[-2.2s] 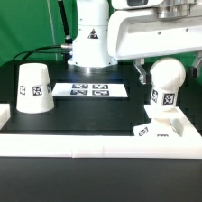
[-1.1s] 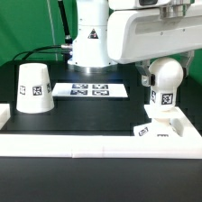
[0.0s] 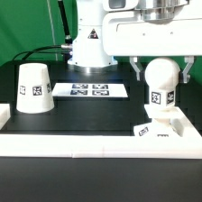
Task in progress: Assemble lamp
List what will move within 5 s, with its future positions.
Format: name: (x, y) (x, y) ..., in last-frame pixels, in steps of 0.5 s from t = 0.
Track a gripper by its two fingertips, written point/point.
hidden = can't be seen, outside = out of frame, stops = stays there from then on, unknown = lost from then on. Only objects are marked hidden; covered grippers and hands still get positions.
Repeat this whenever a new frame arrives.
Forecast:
gripper: (146, 80)/(179, 81) (153, 79)/(178, 84) (157, 78)/(178, 84) (151, 79)/(185, 83) (148, 81)/(189, 80) (148, 83)/(188, 78) (148, 85)/(181, 77) (150, 85)/(177, 77) (151, 85)/(175, 78) (145, 83)/(178, 79) (147, 80)/(180, 82)

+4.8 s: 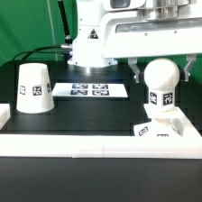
gripper: (145, 81)/(179, 80) (152, 80)/(180, 84) (156, 79)/(181, 84) (149, 80)/(186, 83) (147, 82)/(188, 80) (148, 87)/(184, 80) (153, 87)/(177, 79) (156, 87)/(174, 80) (155, 86)/(174, 80) (146, 84)/(177, 81) (144, 82)/(178, 84)

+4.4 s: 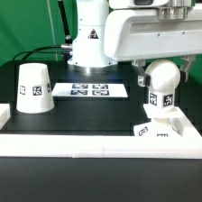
gripper: (148, 84)/(177, 81) (143, 82)/(178, 83) (151, 80)/(179, 85) (155, 79)/(175, 86) (156, 79)/(178, 87) (148, 82)/(184, 86) (145, 83)/(187, 83) (147, 84)/(184, 80) (152, 86)/(178, 80) (154, 86)/(175, 80) (154, 85)/(174, 80)

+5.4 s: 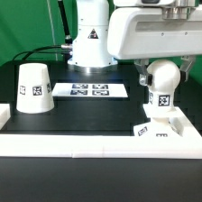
white lamp bulb: (162, 85) (160, 85) (156, 84) stops
white lamp base: (158, 126) (157, 125) (152, 124) stops
gripper: (148, 83)/(177, 81) (143, 81)/(177, 82) (138, 80)/(171, 83) (135, 74)/(174, 78) (119, 51)/(160, 52) (109, 45)/(150, 47) (105, 50)/(140, 54) (80, 46)/(113, 48) (81, 47)/(114, 50) (63, 51)/(96, 54) (38, 53)/(70, 57)

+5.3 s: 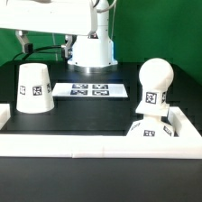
white lamp shade: (35, 89) (35, 89) (35, 89) (35, 89) (35, 89) (34, 88) (33, 87) (43, 77) (60, 60) (86, 39) (91, 36)
gripper: (30, 53)/(62, 57) (35, 56)/(65, 59) (37, 59)/(67, 62) (35, 67)/(65, 70) (32, 75)/(62, 78) (41, 77)/(53, 78) (46, 77)/(48, 78) (56, 66)/(58, 66) (77, 46)/(79, 46) (101, 26)/(103, 26) (107, 22)/(109, 22)

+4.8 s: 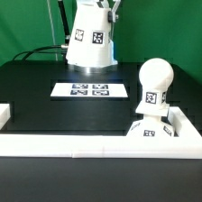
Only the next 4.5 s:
white lamp shade: (91, 36) (91, 37) (115, 29) (140, 18) (150, 33) (152, 37) (161, 48) (161, 65) (158, 75) (156, 82)
gripper: (107, 22)/(109, 22) (107, 23)/(109, 23) (136, 13)/(138, 13) (161, 3)/(163, 3) (172, 18)/(175, 18) (173, 20)/(176, 20) (182, 34)/(185, 34) (182, 50)/(184, 50) (178, 61)/(180, 61) (177, 61)/(180, 61)

